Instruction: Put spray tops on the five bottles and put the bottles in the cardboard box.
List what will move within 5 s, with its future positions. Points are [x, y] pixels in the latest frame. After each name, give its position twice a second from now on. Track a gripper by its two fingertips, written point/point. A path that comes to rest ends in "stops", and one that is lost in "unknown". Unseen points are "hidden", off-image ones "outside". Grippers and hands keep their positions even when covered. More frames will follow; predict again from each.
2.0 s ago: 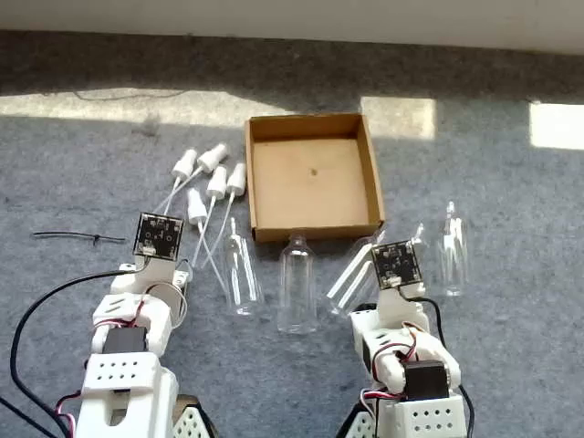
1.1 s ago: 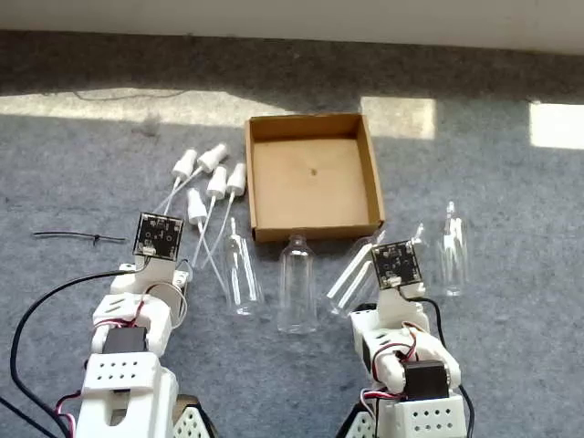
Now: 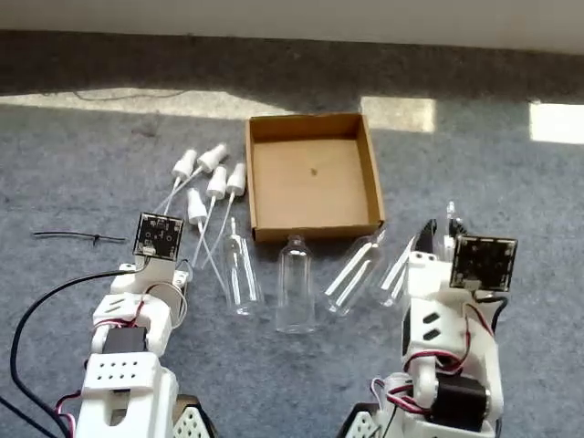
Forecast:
clear plastic bottle: [454, 253] [454, 253] [454, 253] [454, 253] hidden hidden hidden hidden hidden [389, 223] [388, 222]
left gripper: [169, 255]/[181, 259] [169, 255]/[181, 259] [169, 255]/[181, 259] [169, 255]/[181, 259] [169, 255]/[181, 259] [169, 255]/[181, 259] [169, 255]/[181, 259] [165, 256]/[177, 260] [160, 257]/[172, 261] [155, 258]/[168, 263] [157, 229]/[175, 233]
right gripper: [433, 220]/[456, 220] [442, 217]/[468, 219] [436, 229]/[463, 233] [432, 232]/[460, 236] [434, 228]/[463, 232] [435, 225]/[470, 229] [435, 235]/[469, 239] [416, 230]/[451, 231] [392, 222]/[430, 219] [369, 213]/[409, 207] [362, 213]/[403, 205]

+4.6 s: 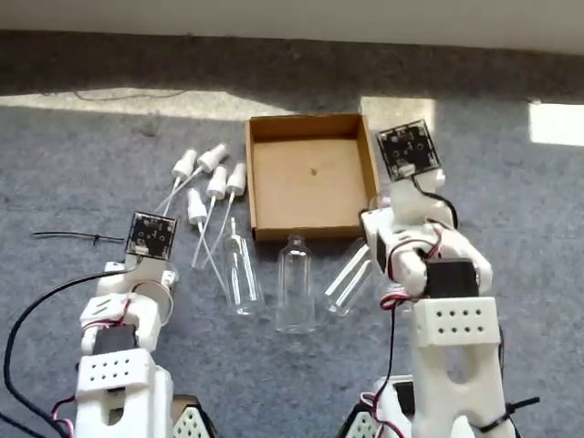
clear plastic bottle: [389, 223] [387, 222] [386, 222] [385, 222] [385, 222] [377, 223] [340, 224] [317, 220] [297, 230] [286, 250] [286, 250]
white spray top with tube: [180, 177] [180, 177] [180, 177] [179, 177] [173, 177] [152, 164] [139, 142] [169, 137] [229, 108] [276, 106] [295, 92]
left gripper: [154, 258]/[167, 263] [158, 221]/[177, 226] [161, 184]/[187, 189] [167, 156]/[194, 162] [173, 158]/[189, 165] [156, 133]/[173, 139] [130, 108]/[154, 111] [161, 93]/[191, 98] [222, 76]/[256, 83] [268, 72]/[305, 84] [288, 57]/[325, 68]
right gripper: [364, 212]/[404, 204] [361, 213]/[403, 206] [358, 215]/[401, 207] [356, 216]/[400, 208] [356, 216]/[400, 208] [349, 218]/[392, 209] [315, 216]/[356, 203] [291, 203]/[332, 187] [270, 214]/[309, 193] [255, 235]/[292, 211] [255, 235]/[292, 211]

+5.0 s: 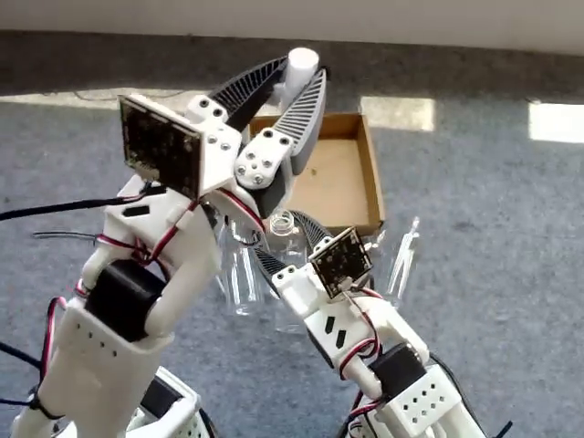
clear plastic bottle: [286, 250] [290, 249] [294, 249] [297, 248] [297, 249] [297, 249] [302, 246] [327, 225] [331, 185] [306, 116] [334, 117]
white spray top with tube: [295, 92] [294, 121] [292, 150] [291, 179] [293, 191] [294, 203] [302, 208] [333, 186] [339, 145] [308, 73] [341, 78]
left gripper: [288, 57]/[325, 68] [285, 87]/[321, 99] [282, 118]/[318, 129] [279, 149]/[314, 159] [277, 147]/[315, 157] [274, 145]/[316, 156] [259, 148]/[304, 157] [196, 165]/[239, 169] [149, 182]/[190, 183] [126, 201]/[165, 201] [127, 202]/[165, 202]
right gripper: [255, 235]/[292, 211] [261, 235]/[297, 209] [266, 234]/[303, 208] [272, 233]/[308, 206] [271, 233]/[308, 207] [271, 234]/[308, 208] [275, 229]/[315, 204] [302, 201]/[347, 186] [308, 159]/[354, 150] [283, 95]/[323, 88] [316, 95]/[353, 91]

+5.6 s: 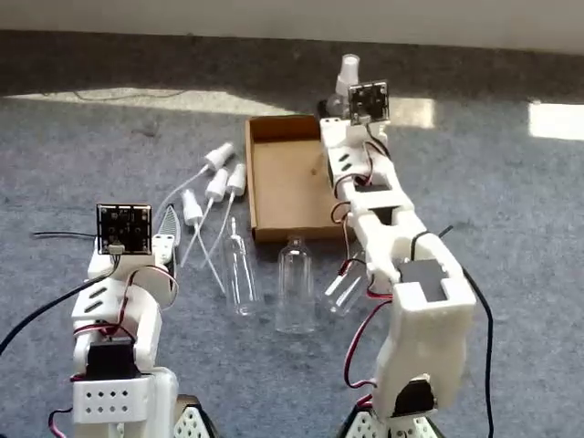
clear plastic bottle: [338, 126] [320, 120] [272, 130] [268, 126] [268, 126] [269, 127] stops
white spray top with tube: [345, 89] [328, 83] [273, 93] [267, 90] [267, 90] [269, 93] [270, 96] stops
right gripper: [321, 102]/[356, 99] [304, 95]/[339, 89] [252, 108]/[286, 99] [246, 102]/[281, 93] [246, 102]/[281, 93] [246, 101]/[285, 91] [246, 100]/[289, 89] [245, 99]/[293, 88] [253, 85]/[305, 72] [261, 71]/[318, 57] [290, 145]/[346, 129]

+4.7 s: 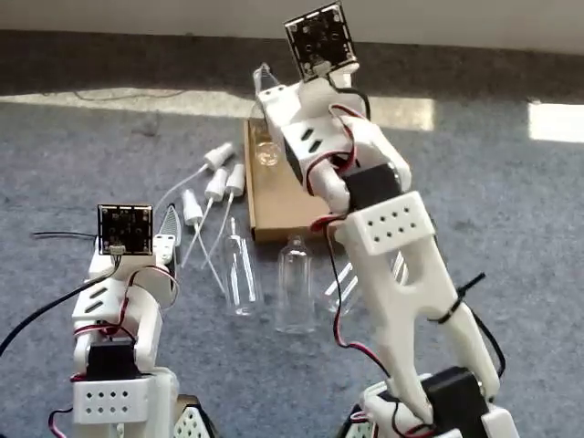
right gripper: [265, 65]/[323, 51] [307, 198]/[361, 181] [342, 254]/[391, 246] [340, 265]/[387, 261] [342, 272]/[388, 271] [373, 272]/[418, 276] [363, 258]/[409, 268] [342, 260]/[389, 270] [374, 248]/[419, 263] [396, 242]/[441, 257] [391, 254]/[435, 265]

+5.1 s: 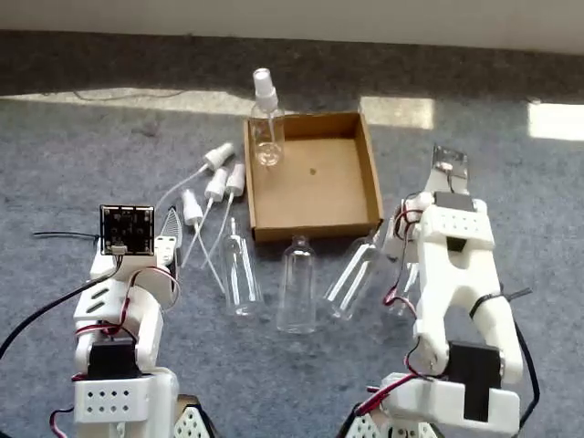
left gripper: [134, 205]/[172, 207] [134, 205]/[172, 207] [134, 205]/[172, 207] [134, 205]/[173, 207] [137, 205]/[175, 207] [136, 207]/[174, 209] [135, 204]/[173, 208] [150, 168]/[180, 173] [174, 149]/[204, 155] [189, 141]/[216, 147] [189, 149]/[210, 156]
right gripper: [390, 257]/[433, 267] [441, 256]/[482, 266] [461, 257]/[500, 258] [459, 233]/[499, 235] [453, 243]/[490, 248] [452, 242]/[484, 248] [453, 221]/[489, 224] [416, 256]/[455, 256] [413, 260]/[452, 259] [411, 263]/[450, 261] [411, 265]/[449, 263]

